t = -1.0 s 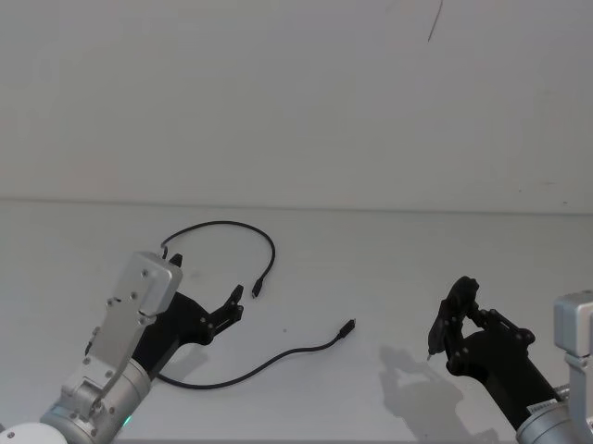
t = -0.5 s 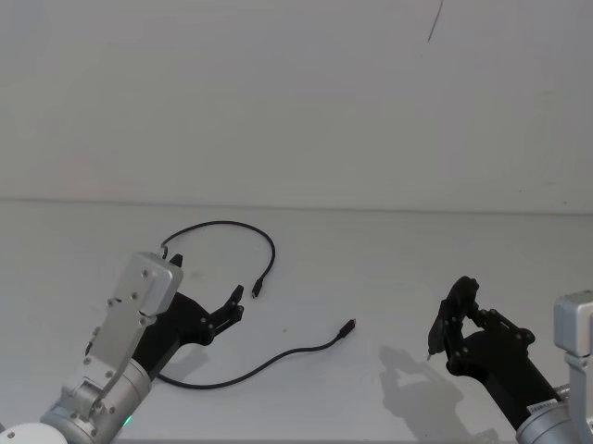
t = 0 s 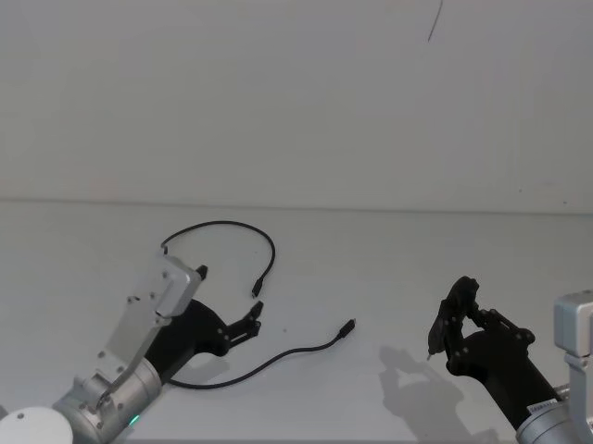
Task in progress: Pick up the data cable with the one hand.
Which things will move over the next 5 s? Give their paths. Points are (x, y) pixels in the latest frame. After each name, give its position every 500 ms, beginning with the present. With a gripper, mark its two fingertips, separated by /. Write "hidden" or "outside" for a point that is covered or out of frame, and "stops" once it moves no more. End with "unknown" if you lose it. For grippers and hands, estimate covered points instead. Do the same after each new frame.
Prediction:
black data cable: (224, 308) (224, 308) (224, 308) (224, 308) (225, 308) (225, 307) (225, 299) (231, 292) (233, 300) (229, 304) (228, 305)
black electric screwdriver: (451, 313) (451, 313) (451, 313) (451, 313) (451, 313) (451, 313) (451, 313) (451, 313) (451, 313) (450, 311) (441, 281)
robot's left gripper: (209, 268)/(260, 304) (249, 294)/(291, 338) (273, 317)/(308, 362) (272, 325)/(308, 365) (286, 335)/(312, 360) (296, 345)/(304, 353) (299, 342)/(302, 344) (305, 325)/(307, 329) (298, 337)/(301, 341) (287, 343)/(290, 347) (284, 345)/(287, 350)
robot's right gripper: (447, 307)/(464, 302) (447, 307)/(464, 302) (447, 307)/(464, 302) (447, 307)/(464, 302) (447, 307)/(464, 302) (447, 307)/(464, 302) (447, 307)/(464, 302) (447, 307)/(464, 302) (447, 307)/(464, 302) (446, 304)/(463, 300) (437, 274)/(454, 270)

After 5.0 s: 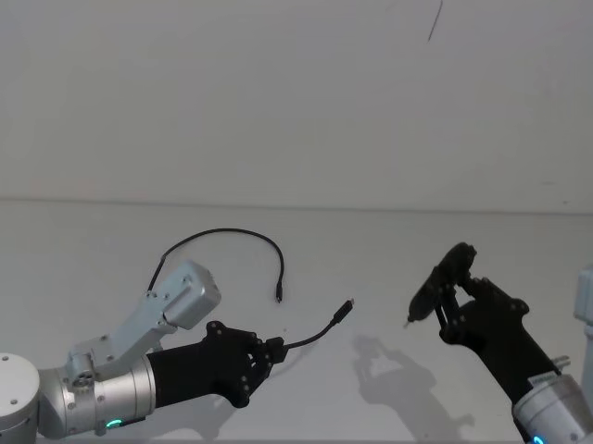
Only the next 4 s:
black electric screwdriver: (441, 281) (429, 269) (418, 257) (408, 251) (402, 253) (398, 254) stops
robot's right gripper: (437, 274)/(454, 270) (426, 240)/(443, 238) (412, 235)/(428, 233) (405, 242)/(421, 240) (399, 243)/(415, 242) (394, 245)/(409, 243) stops

